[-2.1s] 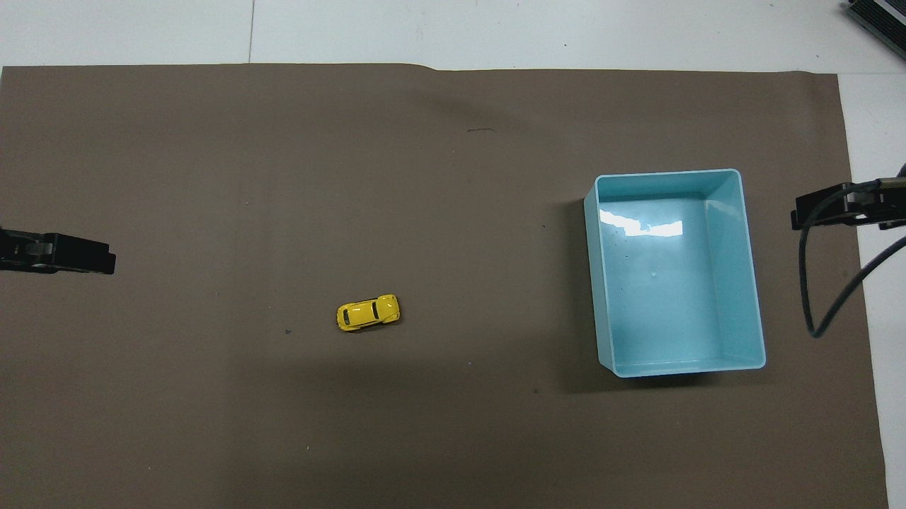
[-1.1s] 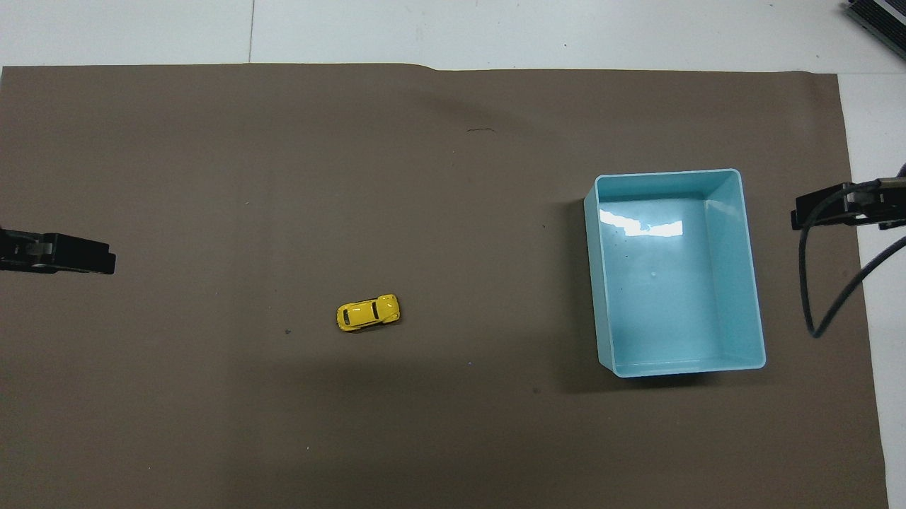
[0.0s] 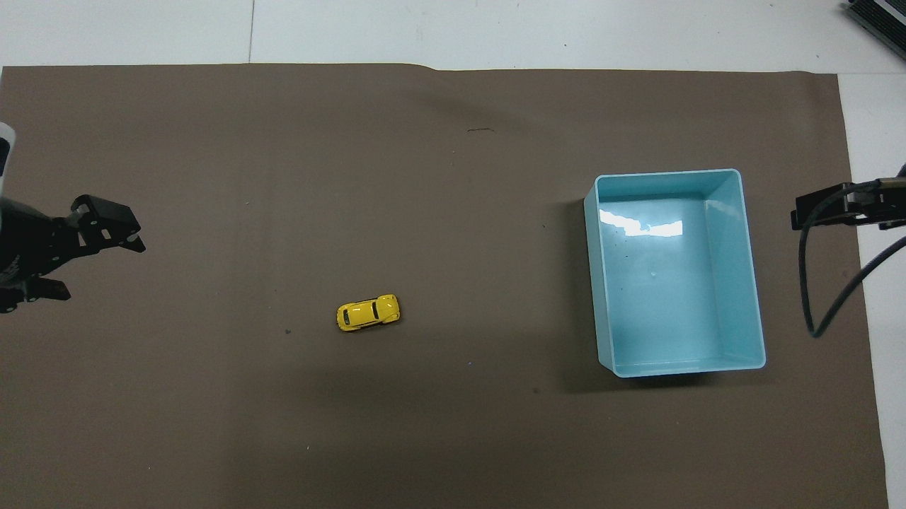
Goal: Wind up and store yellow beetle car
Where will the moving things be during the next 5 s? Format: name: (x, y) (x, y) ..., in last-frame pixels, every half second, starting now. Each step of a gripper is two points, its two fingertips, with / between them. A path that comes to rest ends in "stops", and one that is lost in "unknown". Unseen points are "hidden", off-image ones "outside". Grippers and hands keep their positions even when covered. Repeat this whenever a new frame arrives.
yellow beetle toy car: (368, 312) (368, 312) (368, 312) (368, 312) (368, 312) (368, 312) (368, 312) (368, 312) (372, 315) (356, 319) (319, 321)
robot's left gripper: (132, 244)/(60, 288) (179, 230)/(134, 293) (190, 222)/(168, 291) (215, 224)/(213, 293) (299, 242)/(313, 302) (349, 270)/(367, 319) (349, 279)/(368, 325) (358, 287)/(377, 333) (369, 302)/(377, 323) (355, 305)/(361, 327) (311, 306)/(316, 328)

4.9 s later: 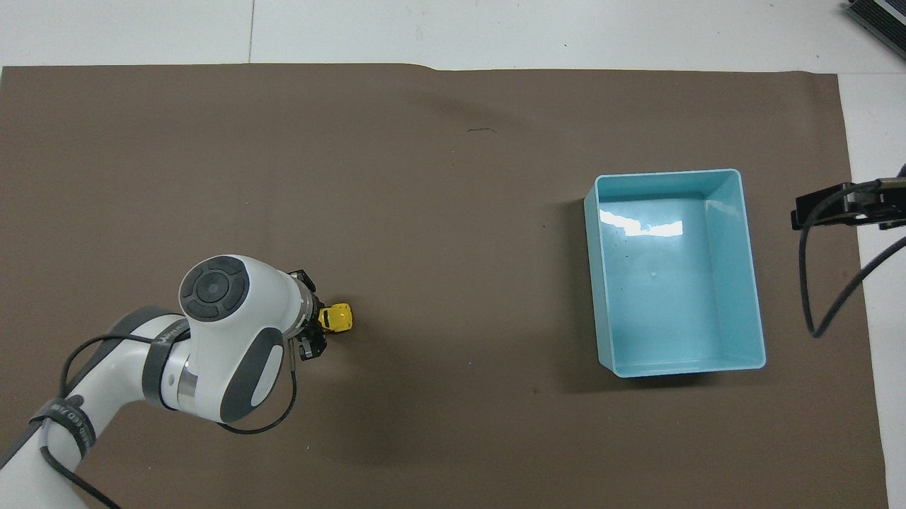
yellow beetle toy car: (321, 321) (311, 321) (306, 319) (313, 315) (369, 299) (538, 254) (551, 248) stops
robot's left gripper: (318, 306)/(323, 328) (307, 306)/(313, 328) (302, 305)/(308, 326) (288, 287)/(300, 324) (278, 255)/(293, 304) (276, 238)/(291, 289) (268, 216)/(274, 274) (261, 205)/(250, 266) (236, 201)/(201, 253) (217, 209)/(162, 239) (172, 240)/(105, 245)
robot's right gripper: (881, 219)/(799, 220) (881, 219)/(799, 220) (881, 219)/(799, 220) (881, 219)/(799, 220) (881, 219)/(799, 220) (877, 221)/(796, 224) (865, 238)/(787, 240) (835, 245)/(761, 234) (750, 251)/(687, 222) (667, 255)/(624, 211) (606, 262)/(581, 211)

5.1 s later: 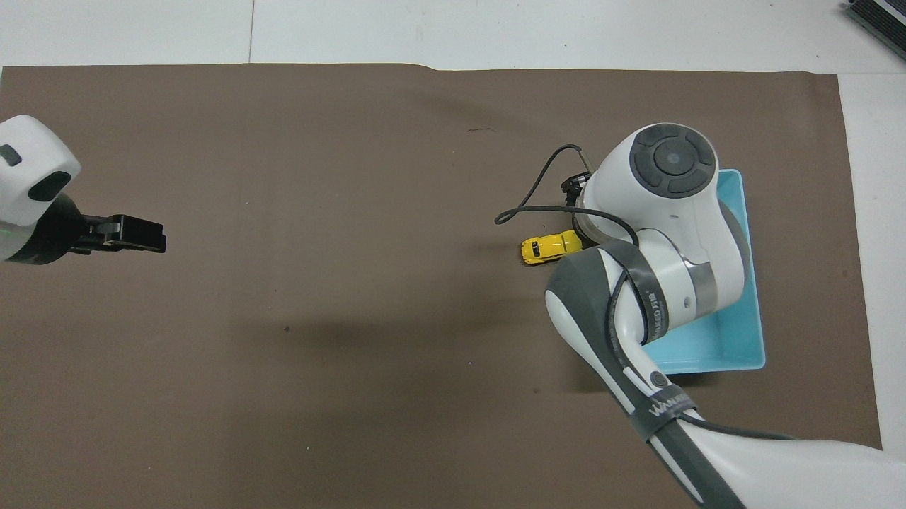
yellow beetle toy car: (551, 247) (552, 247) (554, 247) (555, 249) (552, 251) (552, 243) (593, 237) (628, 234) (645, 243) (665, 262) (678, 279)
robot's left gripper: (159, 242)/(88, 245) (110, 261)/(27, 259) (103, 263)/(19, 260) (98, 262)/(13, 258) (96, 263)/(11, 260) stops
robot's right gripper: (594, 262)/(573, 211) (557, 280)/(545, 232) (557, 282)/(550, 236) (558, 261)/(555, 239) (551, 263)/(548, 241) (551, 252)/(548, 228) (593, 250)/(590, 224) (637, 246)/(627, 222) (649, 251)/(630, 232) (681, 264)/(655, 253) (700, 289)/(674, 286)

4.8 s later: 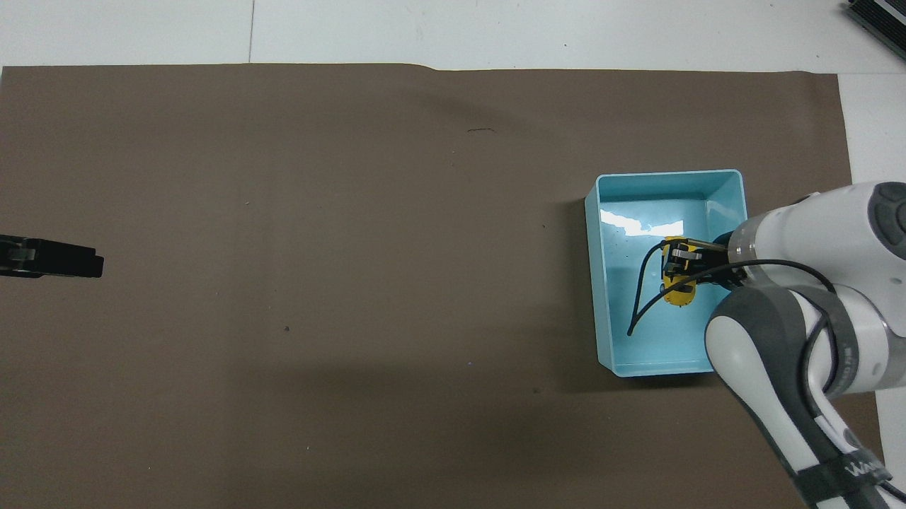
yellow beetle toy car: (679, 271) (676, 287) (668, 300) (662, 310) stops
robot's right gripper: (695, 275)/(669, 268) (695, 291)/(670, 290) (685, 302)/(662, 301) (678, 317)/(655, 317) (691, 311)/(644, 312) (747, 278)/(691, 276) (820, 242)/(755, 238) (891, 242)/(820, 232) outside/(849, 241) outside/(841, 241) outside/(829, 241)

